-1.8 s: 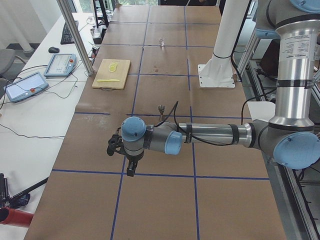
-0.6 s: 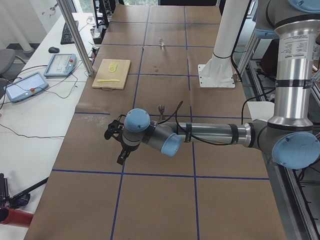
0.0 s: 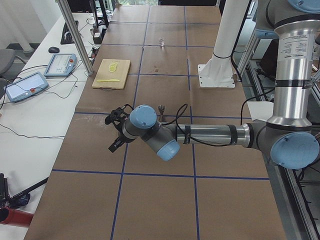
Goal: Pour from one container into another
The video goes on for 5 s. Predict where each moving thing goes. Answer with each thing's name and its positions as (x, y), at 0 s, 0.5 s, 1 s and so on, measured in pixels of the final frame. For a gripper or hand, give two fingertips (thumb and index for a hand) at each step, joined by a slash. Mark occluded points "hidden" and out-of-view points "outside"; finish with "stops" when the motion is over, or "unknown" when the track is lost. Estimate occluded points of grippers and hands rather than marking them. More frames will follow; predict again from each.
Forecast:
person's hand: outside outside outside (26, 51)/(31, 52) (14, 50)/(19, 49) outside outside outside outside outside outside
robot's left gripper: (114, 148)/(127, 135) (115, 129)/(129, 118) (130, 103)/(140, 91) (139, 95)/(145, 83) (145, 101)/(147, 90) (149, 107)/(150, 96) (155, 110)/(157, 100) (159, 112)/(161, 102) (161, 115)/(163, 104) (162, 116)/(164, 106) (162, 117)/(164, 107)

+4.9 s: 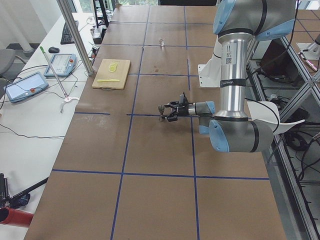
steel jigger: (162, 113) (162, 113) (162, 113) (162, 113) (162, 113) (162, 113) (161, 112) (161, 111) (161, 104) (162, 88) (163, 73)
robot's left gripper: (162, 117)/(164, 107) (162, 117)/(164, 107) (162, 118)/(164, 108) (160, 118)/(163, 109) (158, 118)/(160, 109) (158, 116)/(159, 111) (158, 117)/(159, 112) (158, 115)/(158, 112) (158, 110)/(159, 108) (160, 94)/(161, 92) (161, 76)/(163, 74)

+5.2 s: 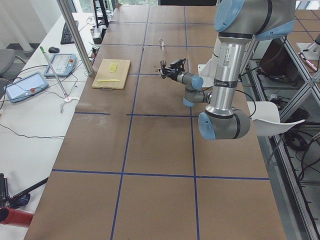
steel jigger: (163, 68) (160, 57) (156, 47) (156, 47) (156, 47) (155, 47) (154, 48) stops
robot's left gripper: (159, 70)/(161, 69) (152, 56)/(155, 56) (153, 47)/(155, 47) (154, 47)/(157, 47) (154, 47)/(157, 47) (153, 48)/(156, 48) (152, 49)/(155, 49) (152, 50)/(154, 50) stops
robot's right gripper: outside outside outside outside (161, 3)/(162, 1) (161, 14)/(163, 12) (162, 26)/(164, 22) (162, 34)/(163, 30) (162, 36)/(163, 31) (162, 40)/(162, 34) (162, 42)/(162, 36)

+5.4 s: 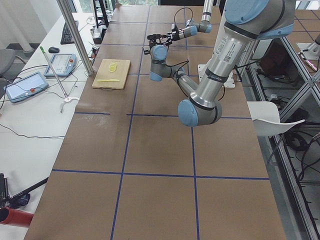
small clear glass cup: hidden hidden hidden hidden hidden hidden (152, 36) (151, 35) (150, 31) (150, 28) (150, 29)
robot's right gripper: (161, 44)/(162, 38) (160, 44)/(161, 39) (160, 43)/(160, 39) (160, 43)/(160, 39) (157, 42)/(157, 39) (154, 38)/(154, 35) (152, 37)/(151, 33) (148, 39)/(147, 35) (148, 34)/(147, 29) (149, 31)/(147, 26) (148, 32)/(146, 26)

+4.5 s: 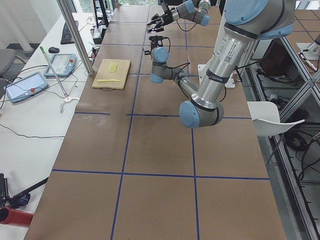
robot's right gripper: (149, 31)/(147, 26) (148, 31)/(146, 26) (148, 33)/(146, 28) (149, 36)/(148, 30) (150, 36)/(148, 30) (150, 37)/(148, 31) (151, 37)/(149, 31) (151, 37)/(149, 31) stops

